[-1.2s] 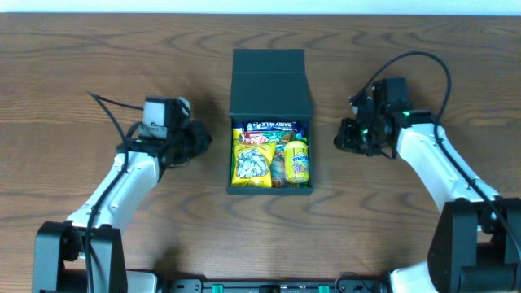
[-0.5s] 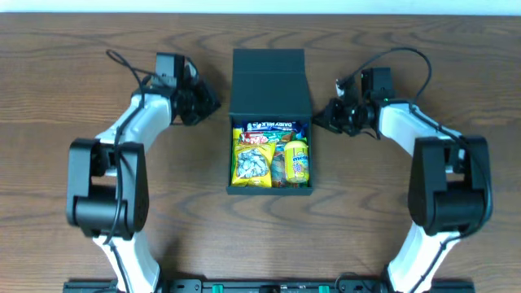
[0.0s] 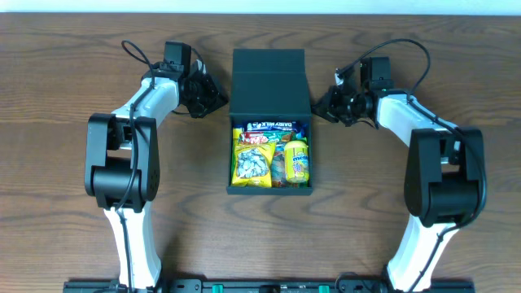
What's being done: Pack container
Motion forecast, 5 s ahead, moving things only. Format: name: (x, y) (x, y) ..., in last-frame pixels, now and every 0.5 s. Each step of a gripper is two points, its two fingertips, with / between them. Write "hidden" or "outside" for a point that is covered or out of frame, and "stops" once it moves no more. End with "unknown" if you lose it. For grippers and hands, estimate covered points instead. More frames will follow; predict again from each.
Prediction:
dark green hinged box of snacks: (269, 123) (271, 121) (271, 110) (271, 117) (271, 124) (269, 143) (268, 154) stops
robot's left gripper: (226, 100)/(226, 100) (234, 94)/(235, 94) (235, 81)/(235, 80) (240, 73)/(240, 73) (235, 87)/(235, 87) (223, 102)/(224, 102) (201, 114)/(202, 114) (203, 171)/(204, 171) (216, 172)/(217, 172) (227, 177)/(227, 176) (210, 182)/(210, 182)
robot's right gripper: (310, 108)/(310, 108) (306, 101)/(306, 101) (302, 87)/(302, 87) (297, 85)/(297, 85) (305, 93)/(305, 93) (322, 108)/(322, 108) (343, 126)/(343, 126) (335, 164)/(335, 164) (319, 157)/(319, 157) (313, 146)/(313, 146) (329, 164)/(329, 164)

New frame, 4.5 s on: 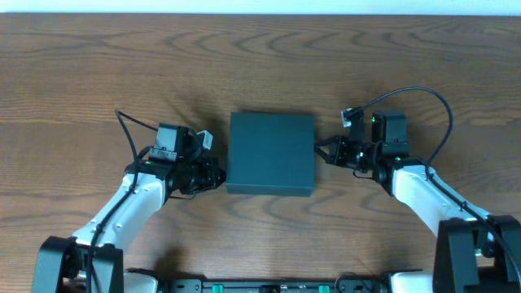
robot's left gripper: (227, 177)/(227, 176) (210, 182)/(210, 182) (197, 230)/(198, 230) (181, 239)/(213, 243) (177, 238)/(210, 241) (161, 185)/(200, 199) (165, 181)/(202, 196) stops
robot's right gripper: (313, 146)/(313, 146) (329, 164)/(329, 164) (347, 223)/(347, 223) (334, 232)/(362, 228) (334, 231)/(362, 228) (334, 231)/(362, 228) (334, 231)/(362, 228) (334, 231)/(362, 228) (347, 207)/(382, 201) (350, 204)/(391, 191) (347, 204)/(387, 192)

